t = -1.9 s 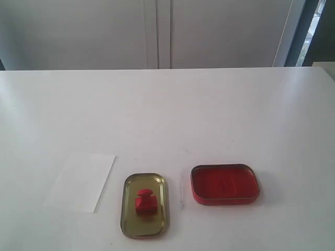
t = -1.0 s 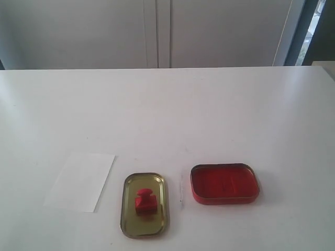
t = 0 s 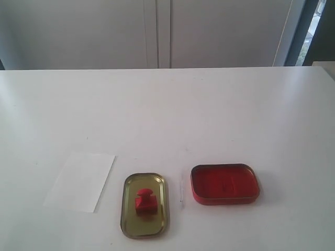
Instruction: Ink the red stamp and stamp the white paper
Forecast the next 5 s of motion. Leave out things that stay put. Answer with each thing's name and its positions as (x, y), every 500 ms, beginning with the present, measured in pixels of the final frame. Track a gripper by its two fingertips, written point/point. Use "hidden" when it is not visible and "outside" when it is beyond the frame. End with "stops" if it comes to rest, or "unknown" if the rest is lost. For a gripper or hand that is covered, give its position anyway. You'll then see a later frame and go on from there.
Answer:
robot's left gripper: outside outside outside outside outside outside outside outside outside (40, 134)/(41, 135) (87, 143)/(89, 145)

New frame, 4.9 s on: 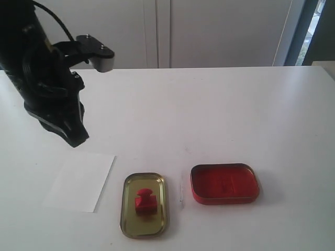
robot's left gripper: (78, 140)/(80, 141) (114, 158)/(115, 160) (141, 182)/(141, 184) (149, 186)/(149, 188) (147, 181)/(153, 208) (150, 174)/(157, 205) (149, 171)/(156, 200) (148, 182)/(155, 210) (148, 187)/(154, 215) (146, 199)/(148, 210) (145, 199)/(147, 209)

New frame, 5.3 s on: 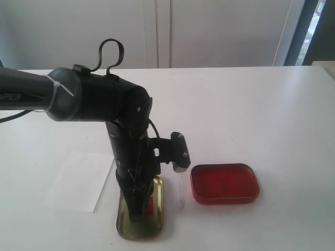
red stamp: (143, 202) (149, 183) (171, 169) (197, 155) (218, 162) (221, 173) (218, 175) (220, 176) (220, 178) stops
robot's left gripper: (144, 197)/(146, 208) (149, 179)/(151, 189) (181, 155)/(184, 165) (196, 150)/(199, 159) (220, 158)/(223, 168) (223, 170)/(226, 180) (220, 172)/(222, 182) (222, 173)/(224, 183) (221, 170)/(224, 180) (221, 188)/(224, 197) (220, 188)/(223, 197)

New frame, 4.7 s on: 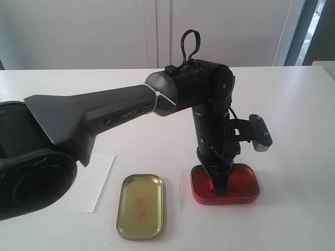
red stamp: (221, 180) (221, 180) (220, 181) (217, 181) (215, 181) (211, 176) (214, 170) (214, 169) (214, 169) (212, 166) (209, 160)
red ink pad tin: (225, 184) (225, 184) (224, 184) (222, 184) (220, 184) (215, 178) (216, 174) (216, 178) stops
robot's left gripper: (221, 187)/(224, 197) (220, 188)/(223, 197) (220, 187)/(223, 197) (220, 181)/(223, 191) (216, 179)/(219, 188) (214, 173)/(216, 182) (217, 167)/(219, 176) (218, 165)/(220, 174) (218, 165)/(220, 174) (218, 163)/(220, 172) (211, 155)/(214, 164)

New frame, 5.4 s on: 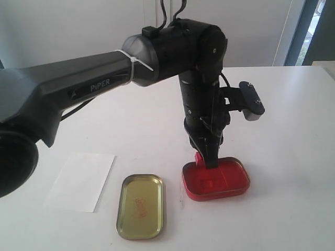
red stamp: (207, 156) (183, 146) (155, 138) (115, 140) (81, 150) (63, 155) (68, 161) (73, 166) (77, 165) (72, 159) (68, 158)
robot's left gripper: (210, 151)/(213, 159) (193, 132)/(198, 139) (158, 132)/(163, 138) (110, 131)/(116, 137) (82, 146)/(88, 152) (56, 147)/(61, 153) (66, 161)/(73, 165) (71, 159)/(78, 163) (73, 167)/(80, 170) (68, 148)/(76, 150) (66, 155)/(75, 157)

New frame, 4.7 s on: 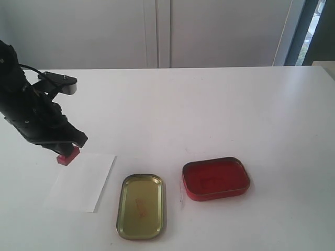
red stamp: (67, 154) (69, 162) (71, 168) (73, 169) (75, 167) (79, 163) stops
white paper: (81, 182) (81, 182) (81, 182) (81, 182) (81, 182) (84, 177) (86, 174) stops
robot's left gripper: (64, 149)/(73, 151) (68, 156)/(77, 157) (68, 164)/(76, 165) (70, 169)/(78, 170) (73, 163)/(81, 164) (76, 164)/(84, 165) stops

